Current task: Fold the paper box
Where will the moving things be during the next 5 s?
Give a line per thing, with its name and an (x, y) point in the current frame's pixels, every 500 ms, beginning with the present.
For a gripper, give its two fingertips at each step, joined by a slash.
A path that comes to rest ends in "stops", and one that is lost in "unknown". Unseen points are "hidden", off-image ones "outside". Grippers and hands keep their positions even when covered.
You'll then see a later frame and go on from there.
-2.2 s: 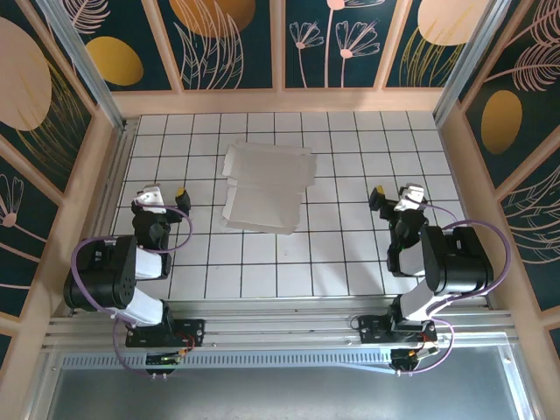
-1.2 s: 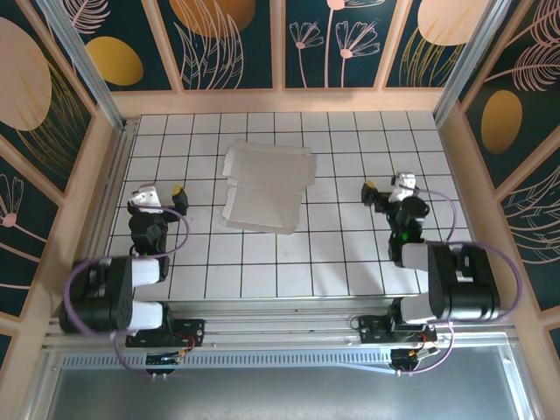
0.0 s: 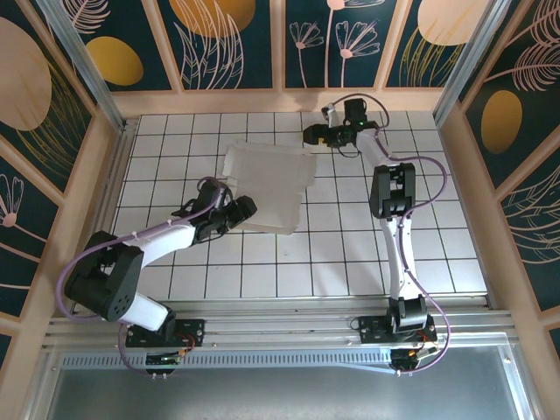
flat white paper box: (267, 186) (267, 186) (264, 190) (262, 193) (261, 189) (260, 184) (259, 178) stops
robot's left gripper: (236, 219)/(252, 208) (232, 224)/(248, 214) (229, 222)/(246, 213) (229, 216)/(249, 205) (220, 187)/(242, 174) (256, 136)/(266, 119) (266, 136)/(268, 130) (268, 136)/(268, 136) (270, 143)/(270, 143) (268, 145)/(269, 143) (266, 147)/(268, 144)
robot's right gripper: (302, 138)/(316, 140) (298, 145)/(311, 147) (296, 156)/(303, 157) (303, 160)/(303, 160) (305, 149)/(305, 149) (299, 150)/(300, 149) (295, 151)/(295, 150) (283, 157)/(295, 143) (290, 121)/(301, 121) (277, 149)/(287, 151) (274, 149)/(283, 152)

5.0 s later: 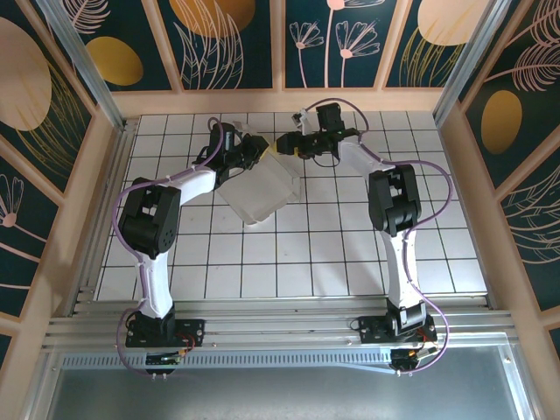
flat white paper box: (255, 176) (255, 174) (255, 175) (255, 177) (255, 178) (256, 179) (258, 181) (268, 186) (272, 185) (275, 184) (276, 182)
robot's left gripper: (266, 147)/(267, 144) (265, 146)/(265, 146) (262, 149)/(266, 144) (228, 127)/(240, 121) (236, 116)/(246, 116) (245, 128)/(250, 129) (249, 133)/(253, 132) (247, 149)/(252, 147) (233, 147)/(246, 144) (230, 173)/(241, 172) (240, 168)/(250, 167)

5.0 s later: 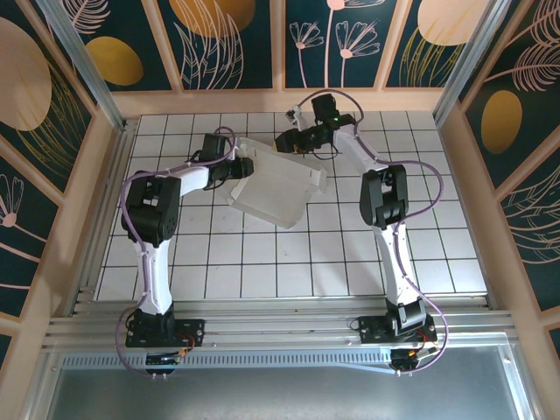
robot's left gripper: (240, 168)/(250, 167) (246, 159)/(256, 159) (250, 158)/(258, 158) (246, 164)/(257, 165) (246, 168)/(256, 168) (247, 166)/(253, 167) (246, 161)/(255, 161) (248, 159)/(255, 159) (253, 156)/(253, 156) (260, 163)/(260, 163) (254, 165)/(260, 166)

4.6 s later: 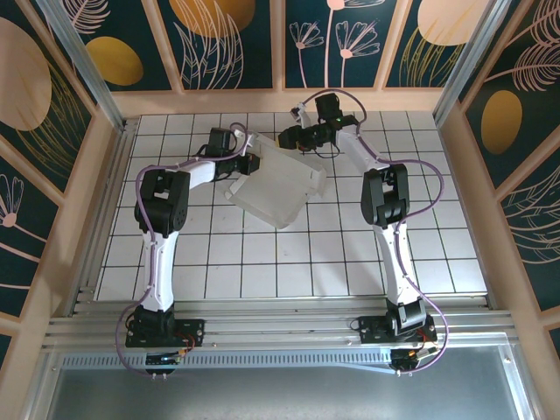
robot's left gripper: (260, 163)/(260, 163) (254, 166)/(261, 168) (238, 152)/(249, 156) (225, 133)/(237, 138) (234, 144)/(241, 149) (242, 150)/(243, 150) (245, 149)/(245, 149) (247, 156)/(247, 156) (253, 161)/(258, 161) (250, 164)/(260, 166) (241, 165)/(253, 170)
robot's right gripper: (276, 146)/(284, 147) (275, 145)/(284, 146) (273, 149)/(281, 149) (272, 151)/(280, 151) (272, 151)/(280, 150) (272, 150)/(281, 150) (272, 150)/(281, 150) (273, 148)/(282, 148) (272, 149)/(281, 148) (269, 151)/(278, 150) (265, 155)/(274, 154)

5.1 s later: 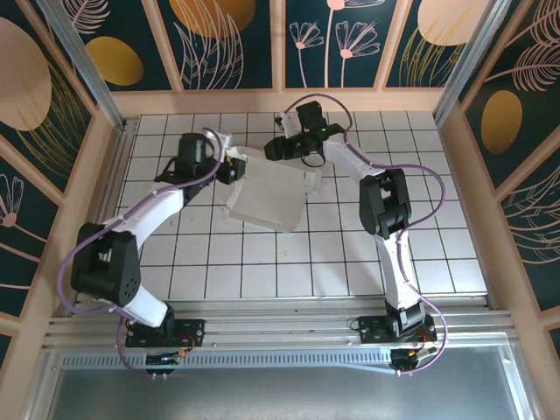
flat white paper box: (272, 189) (272, 189) (273, 189) (274, 189) (276, 190) (280, 194) (289, 204) (304, 218) (307, 221) (303, 228) (302, 229)
robot's left gripper: (229, 158)/(243, 163) (190, 134)/(203, 138) (223, 139)/(232, 149) (230, 150)/(238, 161) (230, 151)/(236, 164) (240, 156)/(243, 164) (247, 158)/(250, 165) (261, 163)/(264, 170) (255, 164)/(262, 167) (251, 175)/(260, 176) (248, 179)/(258, 181)
robot's right gripper: (265, 155)/(274, 154) (265, 155)/(275, 153) (265, 154)/(275, 153) (265, 157)/(275, 155) (266, 156)/(275, 154) (266, 154)/(276, 152) (267, 154)/(276, 152) (267, 164)/(278, 161) (318, 159)/(337, 153) (309, 187)/(319, 182) (308, 191)/(321, 182)

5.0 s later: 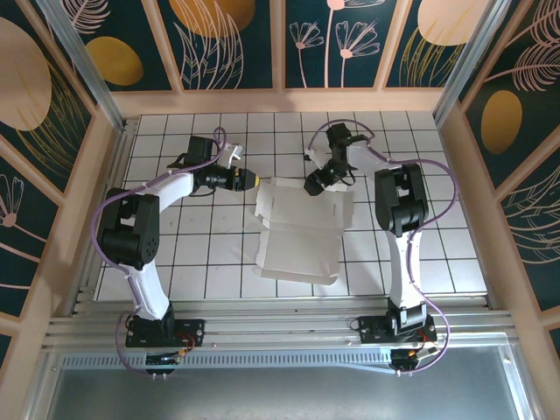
flat white paper box: (302, 229) (284, 219) (291, 210) (298, 200) (299, 193) (297, 189) (296, 185) (294, 180) stops
robot's left gripper: (248, 179)/(258, 181) (247, 180)/(257, 182) (239, 174)/(251, 176) (248, 168)/(258, 174) (256, 154)/(266, 161) (252, 153)/(265, 163) (263, 142)/(269, 151) (267, 148)/(267, 148) stops
robot's right gripper: (308, 191)/(321, 182) (314, 192)/(317, 189) (317, 176)/(317, 176) (320, 160)/(321, 160) (314, 151)/(314, 151) (312, 152)/(312, 152) (312, 151)/(312, 151) (307, 156)/(309, 151) (304, 113)/(321, 103) (296, 144)/(309, 145) (298, 145)/(309, 146)

